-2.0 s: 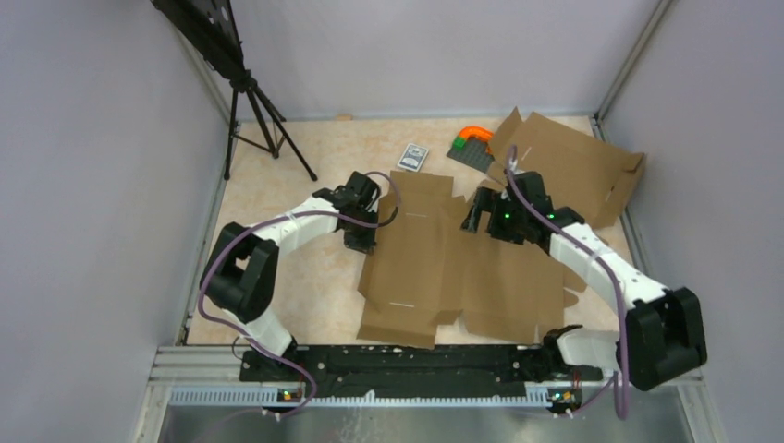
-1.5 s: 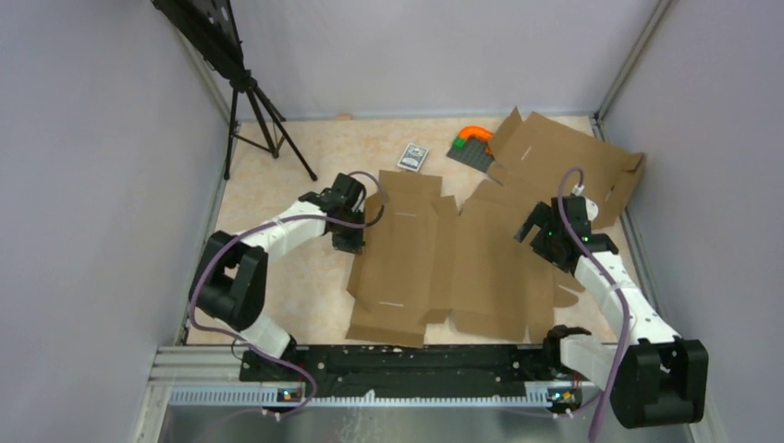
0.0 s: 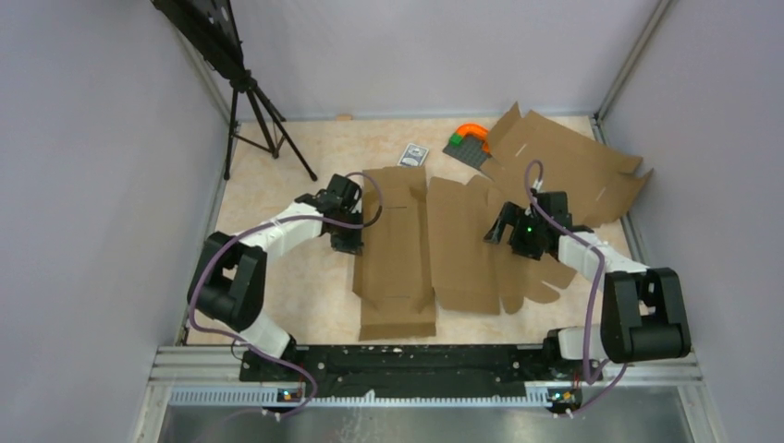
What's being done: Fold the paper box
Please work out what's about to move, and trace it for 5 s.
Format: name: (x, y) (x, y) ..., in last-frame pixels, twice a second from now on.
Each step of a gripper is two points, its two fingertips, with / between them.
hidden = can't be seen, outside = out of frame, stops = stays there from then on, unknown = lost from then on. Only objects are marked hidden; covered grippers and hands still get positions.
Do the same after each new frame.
robot's left gripper: (361, 253)/(361, 253) (366, 253)/(366, 253) (366, 250)/(366, 250) (368, 251)/(369, 251) (367, 250)/(378, 251) (361, 247)/(388, 248) (360, 245)/(391, 246) (364, 242)/(395, 243) (372, 222)/(403, 227) (374, 213)/(404, 220) (372, 215)/(402, 221)
robot's right gripper: (485, 239)/(511, 250) (480, 249)/(509, 256) (475, 251)/(504, 253) (460, 246)/(484, 249) (456, 245)/(479, 247) (448, 246)/(470, 247) (446, 248)/(464, 250) (442, 251)/(460, 253) (443, 259)/(460, 262) (451, 234)/(469, 237) (447, 201)/(465, 205)

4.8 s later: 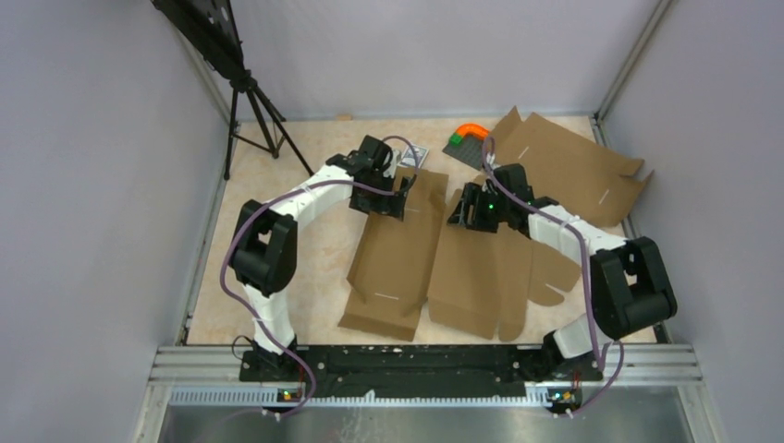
brown cardboard box blank: (439, 255) (439, 256) (439, 257) (442, 261) (445, 267) (447, 269) stops
robot's left gripper: (372, 213)/(402, 219) (373, 217)/(402, 223) (373, 220)/(403, 224) (372, 226)/(401, 229) (367, 229)/(390, 232) (369, 236)/(381, 237) (370, 239)/(370, 239) stops
robot's right gripper: (449, 222)/(466, 226) (439, 177)/(462, 183) (426, 164)/(448, 168) (417, 175)/(434, 179) (417, 186)/(430, 188) (422, 183)/(423, 182) (423, 188)/(425, 187) (407, 188)/(418, 180) (406, 190)/(415, 181) (410, 193)/(410, 193) (409, 194)/(409, 194)

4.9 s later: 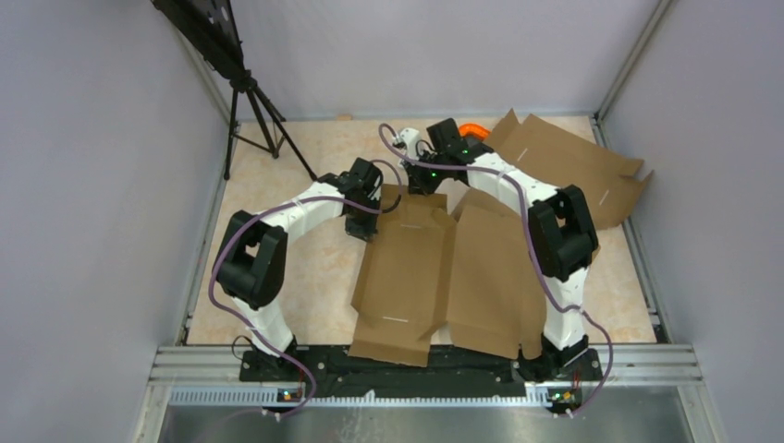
robot's left gripper: (371, 241)/(371, 241) (371, 240)/(371, 240) (371, 240)/(371, 240) (373, 240)/(373, 240) (373, 240)/(373, 240) (374, 239)/(374, 239) (375, 240)/(375, 240) (376, 240)/(376, 240) (378, 241)/(383, 241) (374, 239)/(389, 239) (365, 206)/(391, 209)
robot's right gripper: (409, 193)/(409, 193) (408, 201)/(408, 201) (406, 211)/(407, 211) (404, 219)/(409, 214) (402, 226)/(407, 222) (411, 223)/(411, 223) stops

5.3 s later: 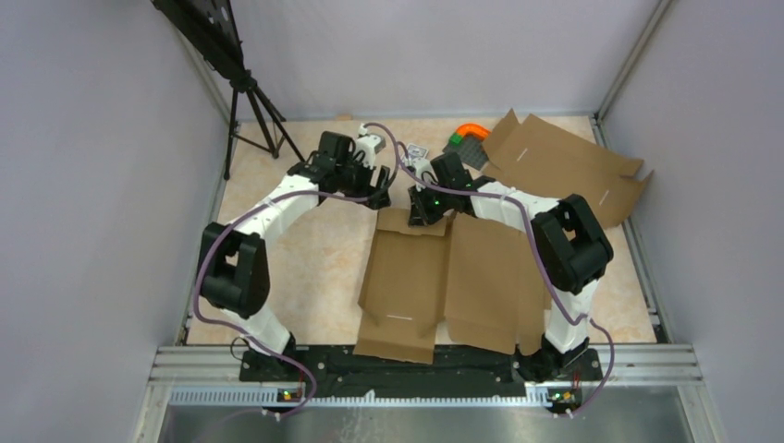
brown cardboard box blank: (450, 280) (450, 280) (450, 280) (450, 280) (453, 280) (460, 278) (461, 277) (462, 277) (463, 275) (464, 271) (464, 267)
robot's left gripper: (368, 192)/(389, 202) (378, 187)/(388, 203) (389, 197)/(393, 210) (388, 208)/(390, 214) (388, 212)/(389, 213) (395, 209)/(395, 210) (392, 212)/(393, 213) stops
robot's right gripper: (408, 225)/(409, 224) (408, 225)/(409, 225) (408, 225)/(408, 225) (409, 227)/(410, 227) (412, 230)/(413, 229) (423, 229)/(426, 228) (438, 199)/(457, 203) (442, 196)/(462, 220) (434, 202)/(458, 224) (428, 198)/(449, 218) (426, 188)/(440, 211)

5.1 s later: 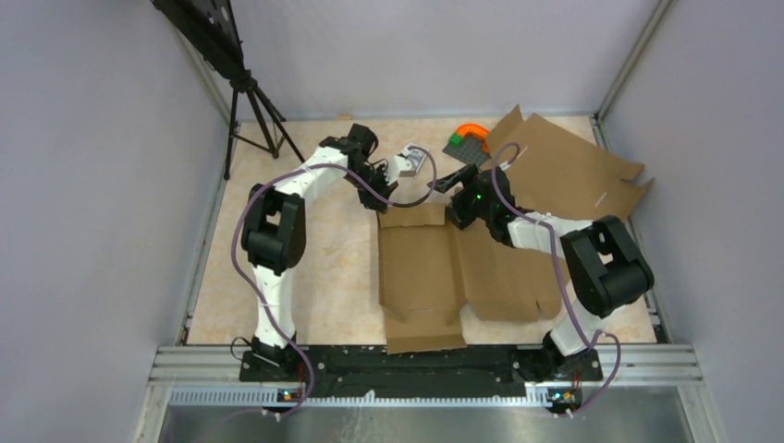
robot's left gripper: (386, 212)/(386, 213) (387, 213)/(387, 214) (393, 217)/(393, 217) (393, 216)/(393, 216) (393, 215)/(393, 216) (393, 215)/(393, 216) (393, 215)/(393, 216) (393, 215)/(394, 216) (392, 214)/(393, 214) (389, 212)/(393, 221) (401, 204)/(405, 215)
robot's right gripper: (428, 185)/(439, 210) (422, 187)/(444, 209) (422, 204)/(451, 218) (433, 226)/(464, 233) (454, 197)/(477, 188) (450, 199)/(458, 178) (443, 218)/(443, 198) (442, 216)/(441, 203) (440, 212)/(439, 202) (436, 208)/(435, 198) (431, 209)/(430, 199)

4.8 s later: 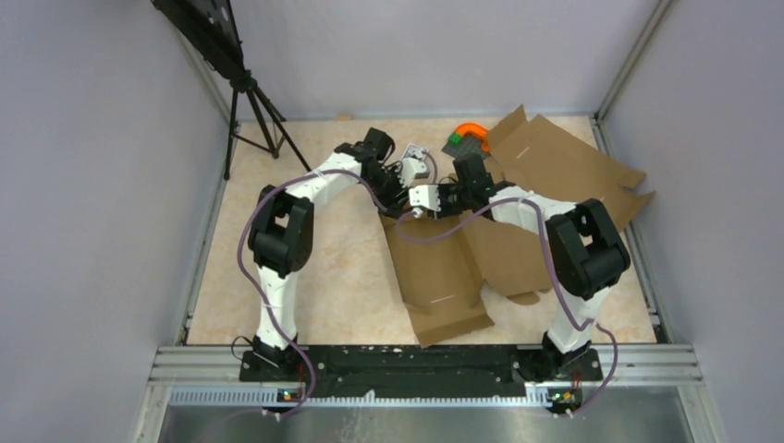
robot's left gripper: (395, 206)/(400, 218) (407, 206)/(408, 210) (410, 208)/(411, 210) (407, 216)/(409, 219) stops
robot's right gripper: (433, 208)/(432, 198) (429, 212)/(428, 199) (424, 226)/(433, 192) (441, 209)/(468, 196) (454, 214)/(472, 211) (430, 225)/(447, 220) (426, 227)/(445, 221) (428, 227)/(447, 222) (444, 211)/(463, 207) (428, 219)/(447, 213) (428, 219)/(447, 213)

